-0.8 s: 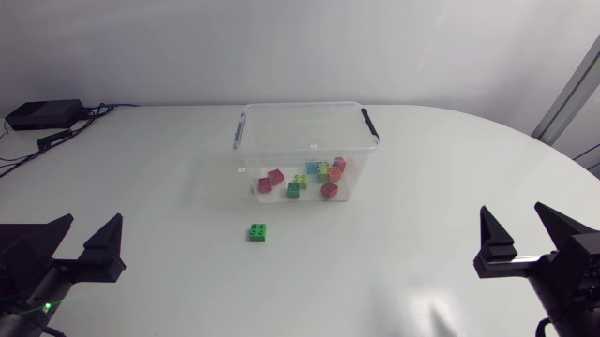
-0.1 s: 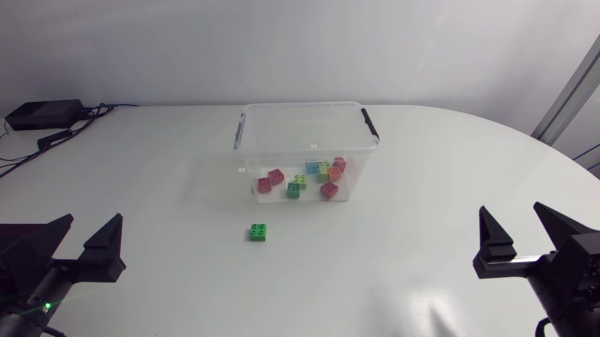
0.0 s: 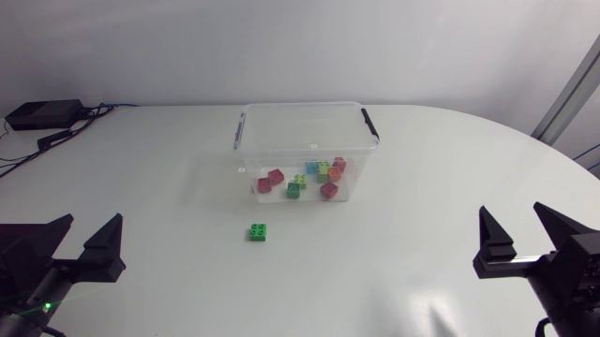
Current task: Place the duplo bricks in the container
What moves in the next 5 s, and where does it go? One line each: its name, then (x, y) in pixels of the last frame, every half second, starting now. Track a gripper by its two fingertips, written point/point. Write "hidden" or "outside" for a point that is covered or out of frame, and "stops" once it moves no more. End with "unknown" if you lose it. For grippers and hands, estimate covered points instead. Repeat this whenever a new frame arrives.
green duplo brick: (258, 232) (258, 232) (258, 232) (258, 232) (258, 232) (258, 232) (258, 232) hidden hidden (267, 166) (267, 167)
left gripper: (71, 214)/(120, 213) (71, 214)/(120, 213) (114, 207)/(159, 210) (157, 200)/(198, 206) (201, 208)/(237, 216) (238, 224)/(268, 232) (245, 230)/(267, 237) (239, 181)/(255, 185) (219, 105)/(241, 109) (208, 102)/(242, 106) (156, 112)/(202, 116)
right gripper: (482, 206)/(535, 202) (482, 206)/(535, 202) (485, 194)/(537, 193) (488, 183)/(539, 183) (489, 183)/(540, 185) (489, 189)/(540, 191) stops

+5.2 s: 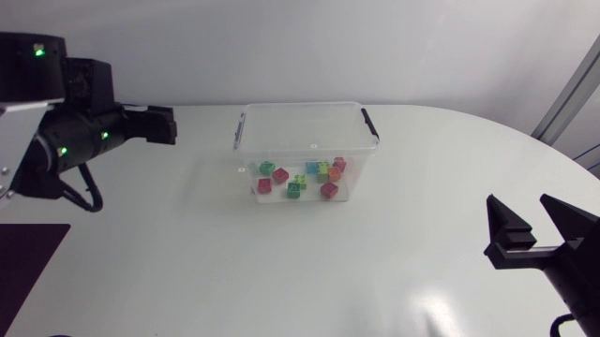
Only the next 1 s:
left gripper: (124, 120)/(174, 123) (71, 155)/(125, 155) (63, 182)/(116, 183)

